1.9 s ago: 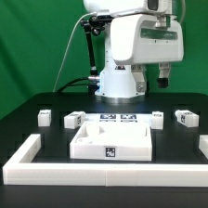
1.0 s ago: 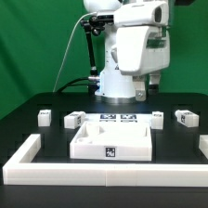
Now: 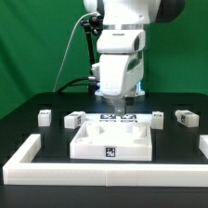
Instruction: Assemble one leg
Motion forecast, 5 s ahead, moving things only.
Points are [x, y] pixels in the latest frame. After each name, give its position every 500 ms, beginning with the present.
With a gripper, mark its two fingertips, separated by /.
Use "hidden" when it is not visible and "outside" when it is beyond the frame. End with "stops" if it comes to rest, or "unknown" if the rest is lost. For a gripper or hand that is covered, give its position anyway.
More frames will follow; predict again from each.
white square tabletop: [112, 141] [112, 141] [112, 141] [112, 141] [112, 142] [112, 144] [107, 144] [115, 145] [126, 147] [149, 149] [167, 151]
gripper: [121, 115]/[128, 106] [107, 118]/[115, 109] [107, 122]/[114, 112] [109, 130]/[114, 119] [106, 133]/[111, 121] [108, 128]/[109, 125] [108, 127]/[109, 126] [112, 128]/[112, 127] [116, 129]/[116, 128] [137, 131]/[137, 130] [151, 134]/[151, 133]

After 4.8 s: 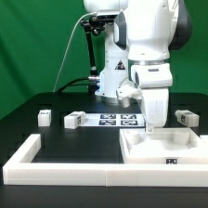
white square tabletop: [166, 150] [168, 153] [171, 155] stops
gripper: [148, 132]/[148, 131] [155, 136]/[154, 135] [155, 137]/[154, 136] [156, 142]/[153, 131] [156, 142]/[152, 131] [156, 117]/[156, 109] [153, 115]/[160, 107] [156, 114]/[176, 109] [170, 112]/[196, 109] [174, 112]/[199, 109] [174, 108]/[198, 105]

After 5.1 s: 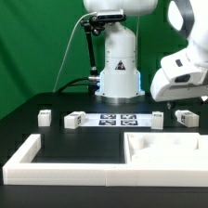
white table leg with tags: [187, 118] [186, 118] [186, 118] [185, 118] [185, 118] [181, 118] [181, 118] [184, 100] [188, 101] [190, 102] [189, 104]
gripper: [174, 107]/[198, 104] [176, 114]/[199, 111] [172, 118]/[194, 115] [174, 115]/[196, 112] [171, 118]/[194, 116] [177, 118]/[188, 116] [178, 118]/[188, 116] [179, 101]/[189, 98] [181, 103]/[192, 101] [184, 100]/[195, 98] [182, 99]/[193, 97]

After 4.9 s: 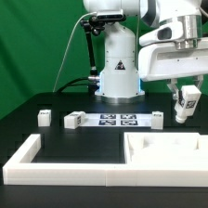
white table leg with tags: [187, 103] [196, 108] [204, 113] [206, 114] [205, 116] [204, 121] [206, 129] [206, 135] [206, 138] [205, 141] [206, 140]
gripper: [181, 99]/[192, 98] [182, 99]/[193, 97] [203, 104]/outside [205, 108]/outside [203, 107]/outside [197, 111]/outside [201, 119]/outside [201, 127]/outside [199, 132]/outside [198, 133]/outside [191, 134]/outside

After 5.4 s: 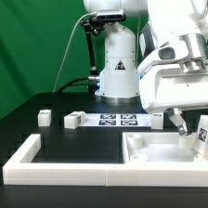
gripper: [189, 134]/outside [196, 122]/outside [198, 123]/outside [198, 123]/outside [191, 129]/outside [195, 130]/outside [200, 129]/outside [197, 128]/outside [195, 128]/outside [195, 127]/outside [187, 127]/outside

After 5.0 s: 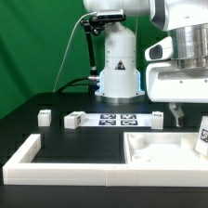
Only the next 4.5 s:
white table leg with tags: [206, 141] [206, 141] [206, 141] [206, 141] [205, 141] [203, 142] [202, 142] [205, 142] stops
gripper: [187, 127]/outside [188, 129]/outside [193, 131]/outside [196, 131]/outside [200, 131]/outside [194, 131]/outside [194, 130]/[206, 132] [193, 129]/[206, 132] [191, 127]/outside [188, 130]/outside

